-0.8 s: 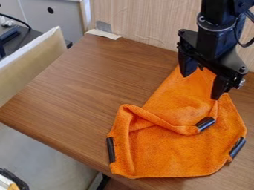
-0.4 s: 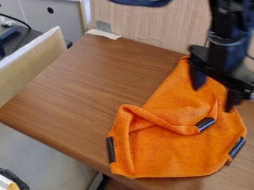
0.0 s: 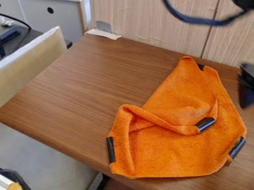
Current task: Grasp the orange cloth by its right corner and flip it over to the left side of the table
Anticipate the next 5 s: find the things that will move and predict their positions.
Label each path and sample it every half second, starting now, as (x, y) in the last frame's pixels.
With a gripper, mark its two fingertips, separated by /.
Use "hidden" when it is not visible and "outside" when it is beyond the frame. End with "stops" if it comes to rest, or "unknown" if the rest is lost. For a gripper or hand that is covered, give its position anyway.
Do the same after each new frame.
orange cloth: (180, 128) (180, 128) (180, 128) (180, 128) (180, 128) (179, 127) (177, 125) (164, 115) (151, 98) (131, 84) (111, 89)
black robot gripper: (243, 108)/(253, 130) (242, 132)/(253, 154) (233, 141)/(253, 164) (226, 144)/(250, 164) (226, 146)/(241, 157) (228, 147)/(234, 151) (224, 140)/(231, 144) (205, 88)/(210, 90) (156, 63)/(161, 65) (108, 57)/(113, 58) (78, 70)/(82, 70)

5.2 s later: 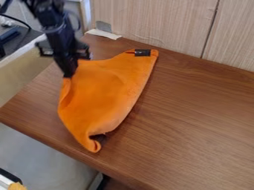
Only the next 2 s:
orange cloth: (104, 93) (90, 97) (87, 98) stops
black robot gripper: (67, 77)/(71, 77) (54, 89)/(59, 89) (46, 91)/(63, 88) (40, 79)/(63, 79) (36, 71)/(63, 73)

